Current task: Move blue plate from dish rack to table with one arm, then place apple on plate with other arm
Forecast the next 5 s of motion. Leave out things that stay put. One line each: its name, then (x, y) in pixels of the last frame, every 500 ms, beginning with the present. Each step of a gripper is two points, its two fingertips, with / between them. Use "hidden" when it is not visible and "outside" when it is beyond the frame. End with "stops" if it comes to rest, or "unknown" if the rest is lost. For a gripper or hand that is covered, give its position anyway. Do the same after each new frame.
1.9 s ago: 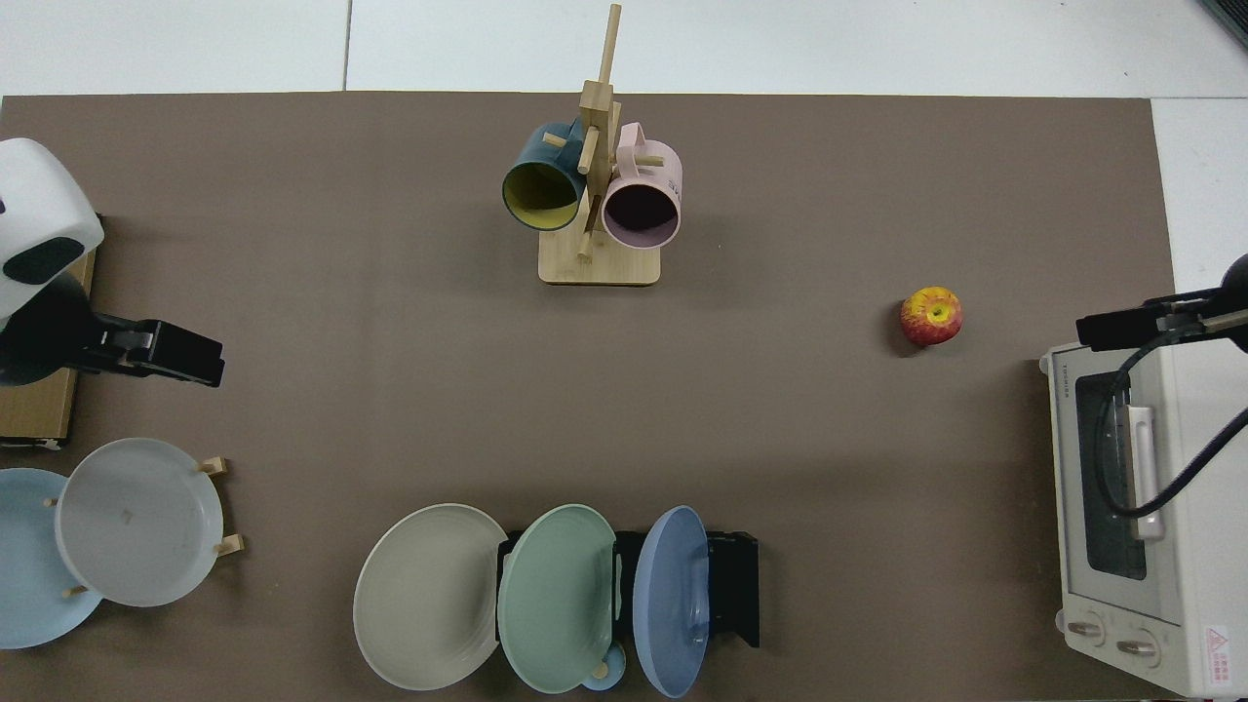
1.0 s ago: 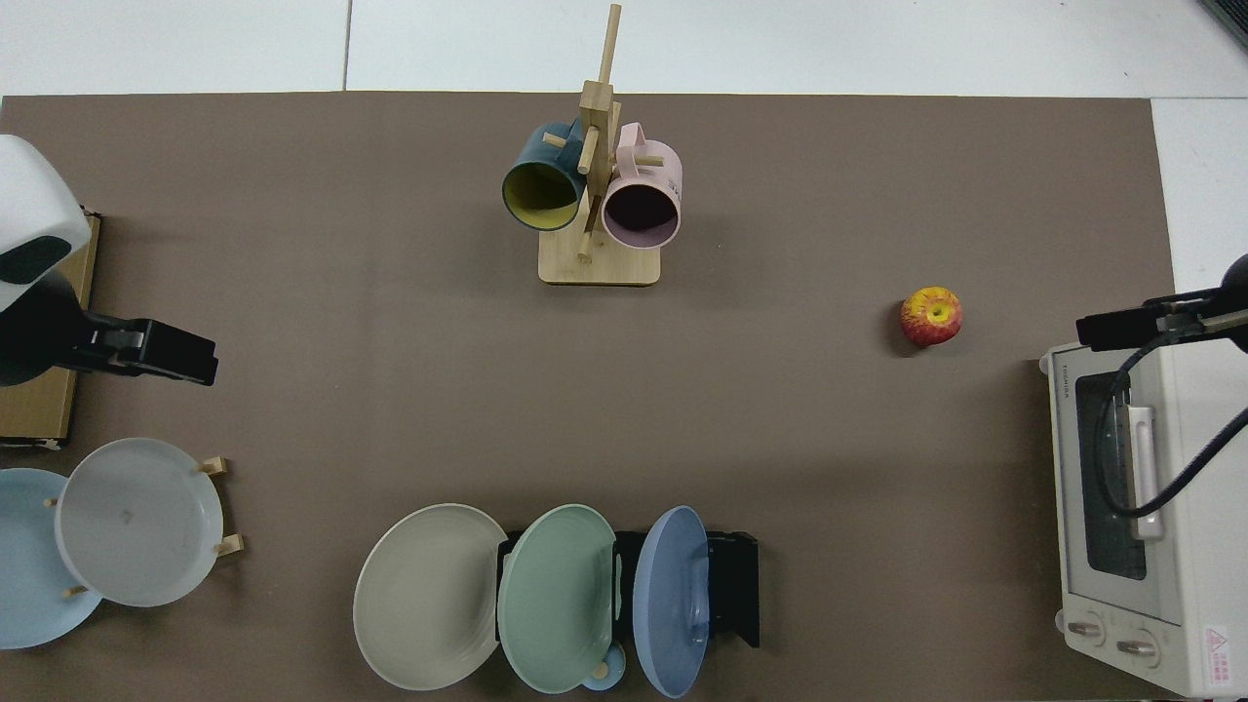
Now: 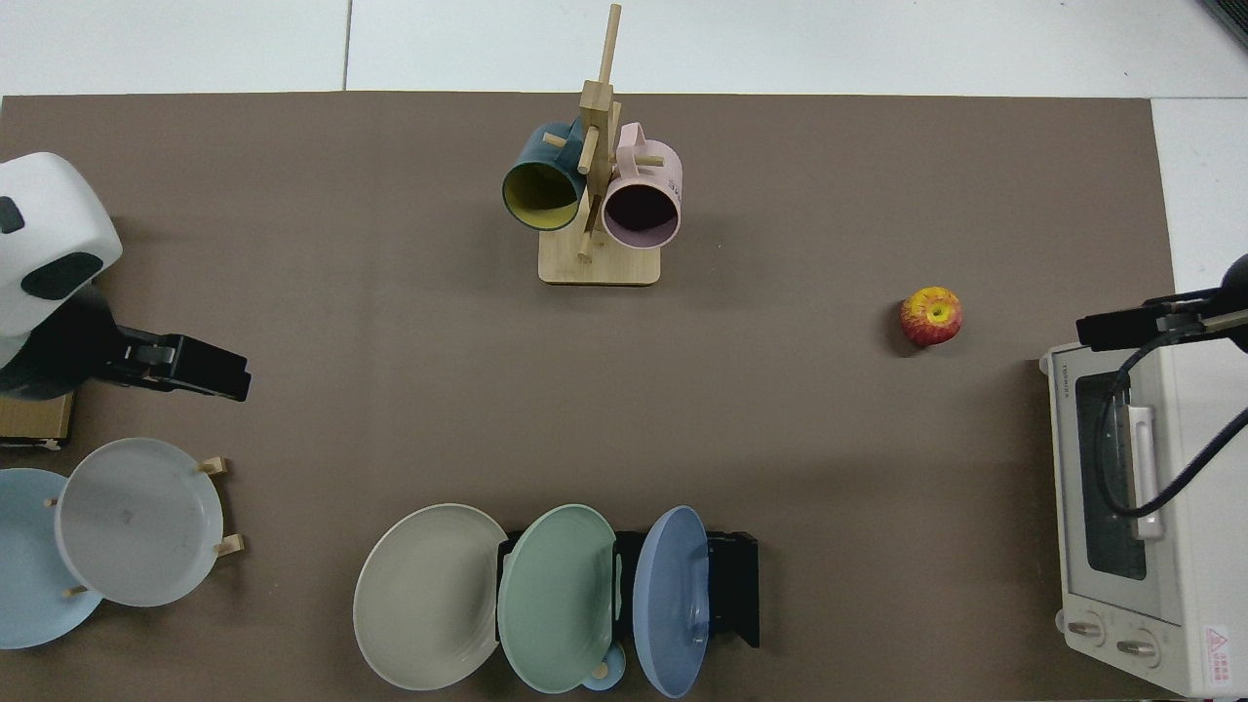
blue plate: (671, 601) (671, 601) (671, 601) (671, 601) (671, 601) (674, 604) (665, 612) (631, 576) (591, 507) (543, 416) (560, 388)
robot's left gripper: (239, 387)/(130, 376) (374, 438)/(274, 423) (551, 503)/(455, 486) (663, 596)/(570, 575) (703, 612)/(620, 597) (684, 604)/(633, 595) (646, 611)/(639, 610) (627, 598)/(621, 597) (551, 503)/(545, 504) (500, 404)/(494, 404) (513, 377)/(509, 378)

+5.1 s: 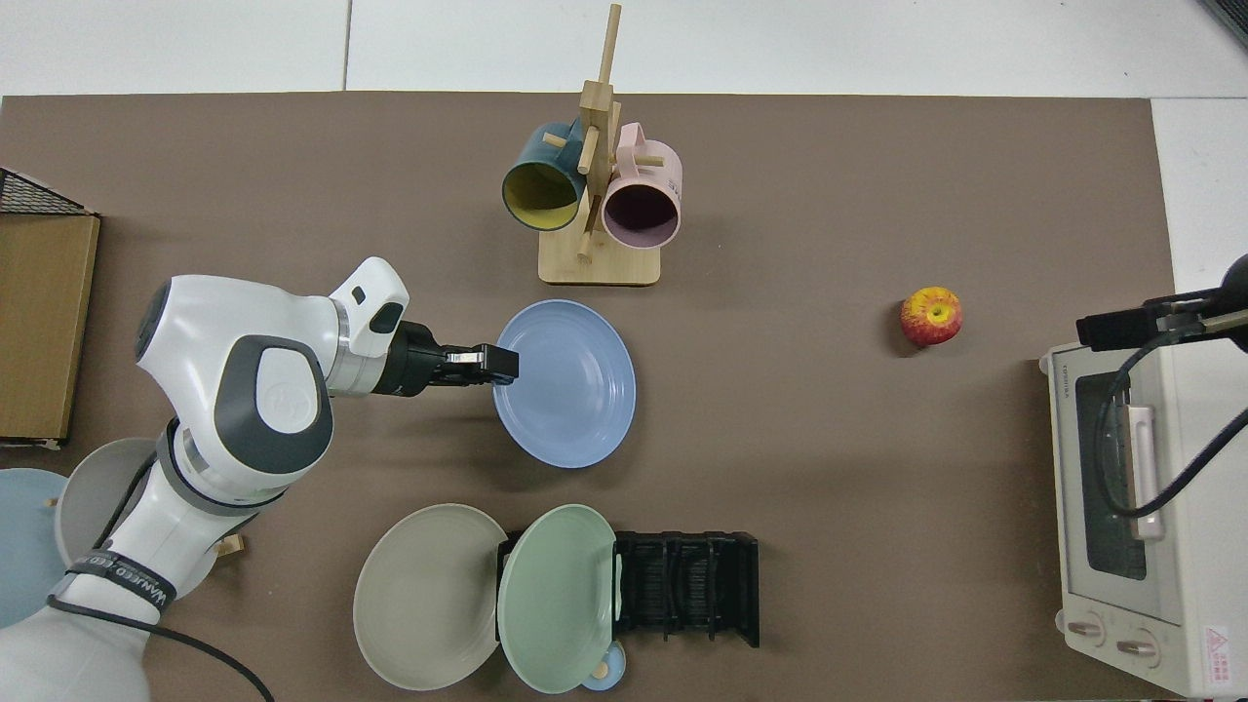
blue plate: (564, 382) (581, 380) (589, 374) (600, 371) stops
robot's left gripper: (516, 375)/(513, 376) (535, 372)/(532, 373) (549, 366)/(532, 371) (545, 340)/(523, 346) (511, 347)/(485, 349) (392, 356)/(352, 354) (330, 354)/(232, 342) (295, 371)/(183, 359) (286, 384)/(175, 375) (274, 381)/(162, 372) (261, 379)/(148, 373)
robot's right gripper: (1187, 314)/(1087, 333) (1187, 314)/(1087, 333) (1187, 314)/(1087, 333) (1187, 314)/(1087, 333) (1187, 314)/(1087, 333) (1187, 314)/(1087, 333) (1187, 314)/(1087, 333) (1180, 311)/(1079, 331) (1021, 269)/(939, 291) (958, 282)/(891, 301) (960, 302)/(896, 322)

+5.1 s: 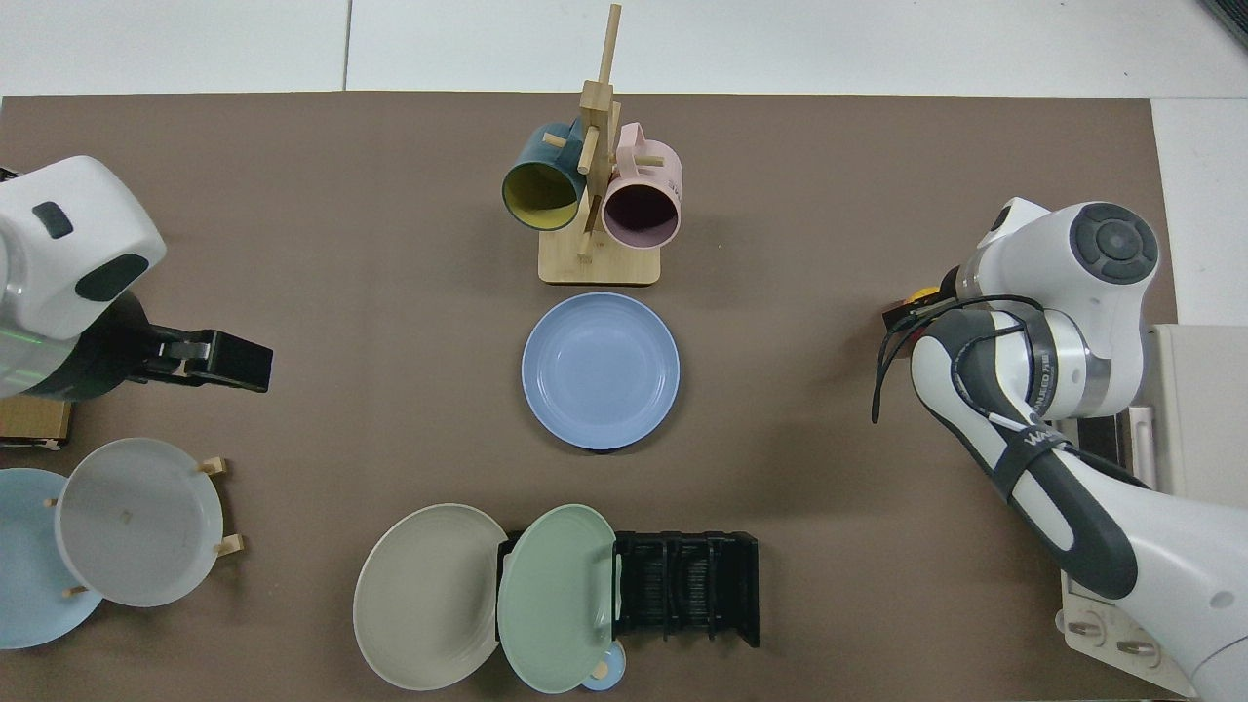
red and yellow apple: (930, 316) (924, 313) (823, 293) hidden hidden hidden hidden (601, 396) stops
robot's right gripper: (959, 303)/(895, 323) (948, 304)/(902, 321) (842, 285)/(787, 299) (684, 360)/(626, 369) (629, 387)/(577, 387) (627, 395)/(576, 396) (630, 387)/(571, 391) (669, 348)/(597, 352) (878, 280)/(795, 290) (1052, 290)/(958, 294) (1101, 312)/(1004, 320)

